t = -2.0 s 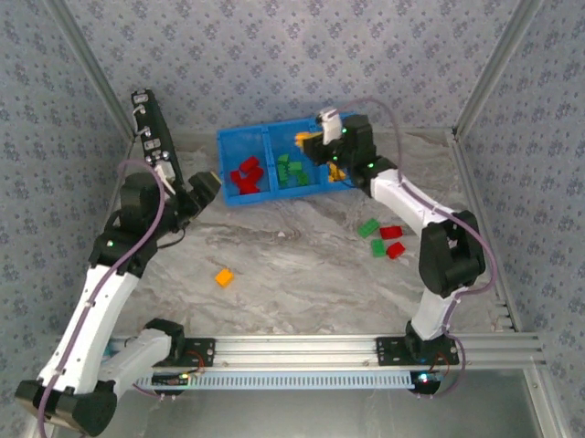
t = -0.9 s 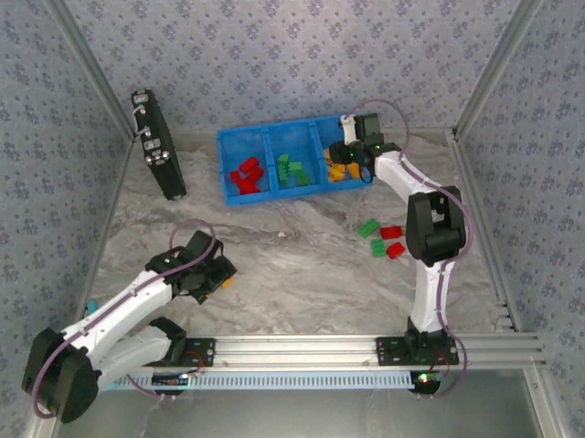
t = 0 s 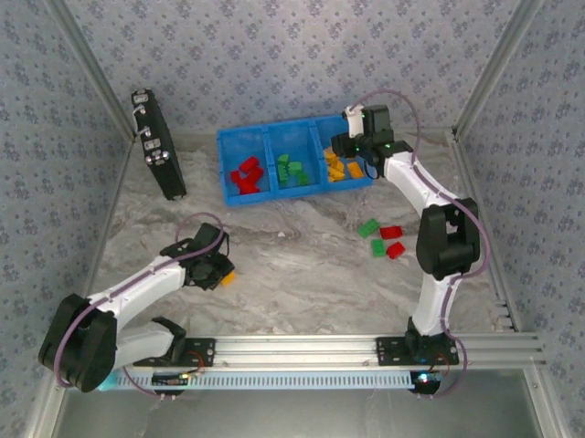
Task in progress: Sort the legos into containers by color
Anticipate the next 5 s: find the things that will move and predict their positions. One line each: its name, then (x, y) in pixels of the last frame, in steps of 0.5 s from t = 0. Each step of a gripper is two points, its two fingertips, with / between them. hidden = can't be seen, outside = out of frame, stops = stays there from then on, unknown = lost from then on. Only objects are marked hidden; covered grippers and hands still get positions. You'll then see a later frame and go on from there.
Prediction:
square yellow lego brick: (226, 277) (227, 231) (228, 185) (227, 165) (227, 165) (227, 166) (228, 167) (295, 143) (338, 134) (334, 153) (333, 163)
robot's left gripper: (220, 278)/(227, 271) (220, 228)/(225, 220) (223, 184)/(225, 176) (218, 169)/(219, 161) (219, 173)/(220, 166) (220, 174)/(221, 166) (222, 175)/(223, 167) (211, 183)/(217, 163) (220, 175)/(241, 164) (310, 192)/(328, 204) (352, 212)/(365, 229)
robot's right gripper: (336, 141)/(349, 138) (315, 165)/(331, 156) (257, 191)/(266, 172) (236, 186)/(248, 170) (224, 180)/(237, 166) (220, 177)/(228, 168) (222, 175)/(227, 171) (299, 146)/(307, 144) (334, 140)/(343, 138) (332, 146)/(349, 143) (354, 132)/(375, 130)

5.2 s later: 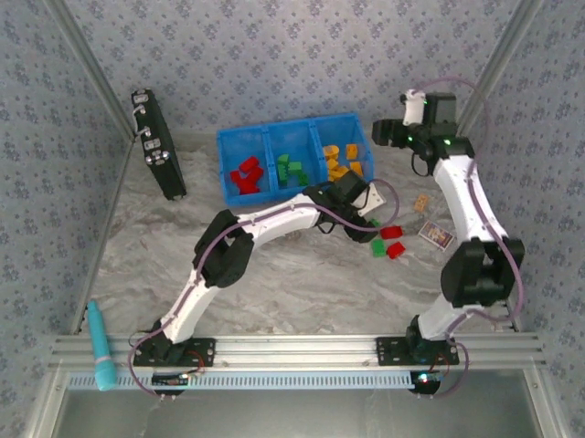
long green lego brick: (368, 228) hidden hidden hidden hidden hidden hidden hidden hidden hidden (290, 182)
robot's left gripper: (359, 216)/(371, 233) (369, 224)/(380, 240) (366, 223)/(375, 234) (362, 221)/(376, 236) (357, 213)/(371, 229) (352, 206)/(368, 225) (354, 217)/(364, 227) (327, 212)/(333, 217) (292, 139)/(300, 143) (289, 158)/(300, 163) (286, 148)/(305, 157)
robot's right gripper: (376, 128)/(402, 128) (395, 144)/(422, 148) (402, 145)/(429, 150) (402, 144)/(428, 149) (401, 144)/(427, 149) (398, 147)/(423, 152) (399, 146)/(425, 151) (404, 183)/(429, 197) (360, 225)/(384, 228) (365, 245)/(389, 247) (366, 244)/(387, 243)

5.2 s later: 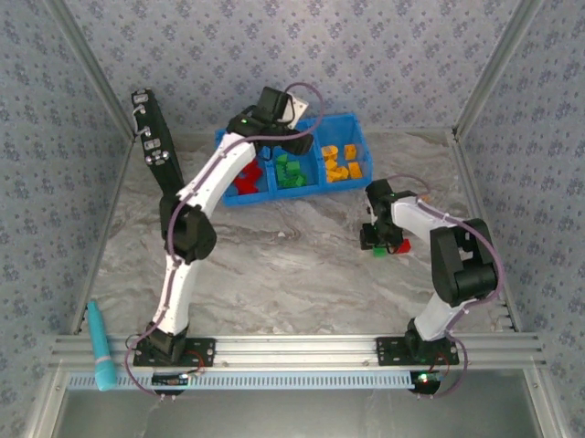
green lego brick: (378, 248) hidden hidden hidden (302, 171) stops
long red lego brick: hidden hidden hidden hidden (391, 232) (391, 232) (391, 232) (390, 233) (386, 236) (365, 212) (326, 202)
robot's left gripper: (286, 133)/(306, 143) (232, 130)/(257, 143) (173, 173)/(209, 185) (180, 178)/(214, 190) (185, 175)/(218, 188) (200, 177)/(231, 190) (202, 175)/(233, 188) (202, 175)/(233, 188) (203, 175)/(233, 188) (256, 219)/(273, 248) (292, 215)/(307, 245)
robot's right gripper: (368, 247)/(385, 246) (355, 224)/(363, 223) (300, 137)/(308, 135) (289, 159)/(304, 154) (320, 170)/(348, 160) (381, 222)/(413, 228) (385, 219)/(412, 231) (380, 225)/(402, 234) (389, 229)/(400, 234) (372, 209)/(380, 213) (325, 185)/(333, 189)

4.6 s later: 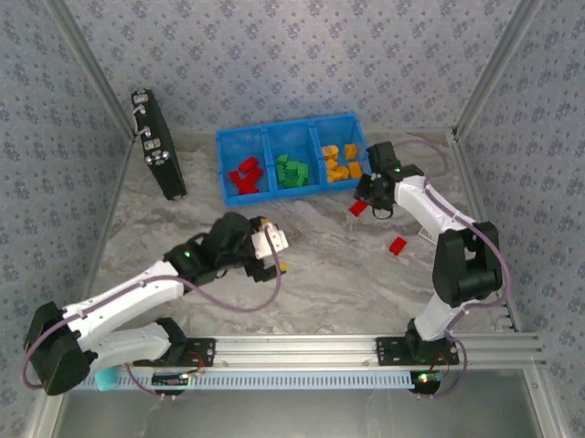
long red lego brick: (359, 206) (317, 201) (314, 201) hidden hidden hidden hidden (256, 174) stops
short red lego brick: (398, 245) (398, 245) (398, 245) (398, 245) (398, 245) (398, 245) (398, 245) (398, 245) (397, 245) (397, 245) (378, 208)
robot's left gripper: (271, 229)/(284, 261) (295, 210)/(311, 238) (303, 203)/(319, 226) (311, 202)/(320, 214) (315, 202)/(320, 210) (301, 192)/(307, 199) (242, 165)/(250, 169) (243, 166)/(250, 169) (239, 162)/(252, 167) (235, 158)/(254, 167) (181, 136)/(208, 141)
robot's right gripper: (361, 196)/(370, 200) (320, 188)/(328, 191) (317, 185)/(325, 189) (317, 194)/(324, 198) (320, 193)/(327, 197) (322, 184)/(343, 198) (383, 229)/(410, 247) (390, 248)/(414, 264) (392, 239)/(410, 250) (395, 241)/(403, 246) (382, 215)/(390, 219)

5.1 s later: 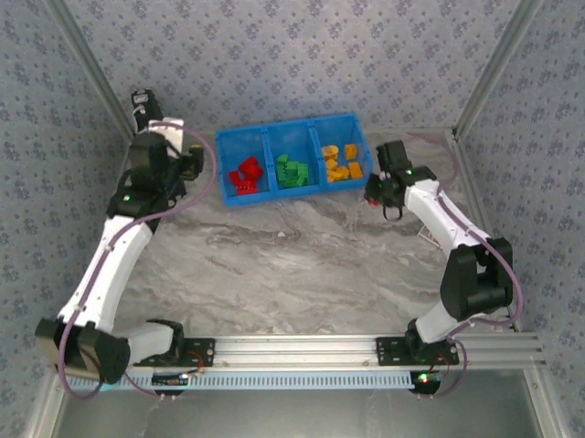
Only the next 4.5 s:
short red lego brick: (373, 199) hidden hidden (246, 170) (240, 183) stops
robot's left gripper: (167, 145)/(195, 148) (150, 179)/(180, 179) (147, 192)/(179, 191) (130, 214)/(167, 205) (130, 230)/(162, 215) (153, 223)/(185, 216) (162, 208)/(194, 205) stops
robot's right gripper: (372, 195)/(380, 197) (299, 147)/(307, 146) (256, 145)/(263, 143) (246, 158)/(256, 152) (244, 167)/(265, 154) (297, 157)/(327, 139) (366, 203)/(401, 192) (399, 219)/(432, 220) (385, 213)/(415, 212) (385, 212)/(416, 211)

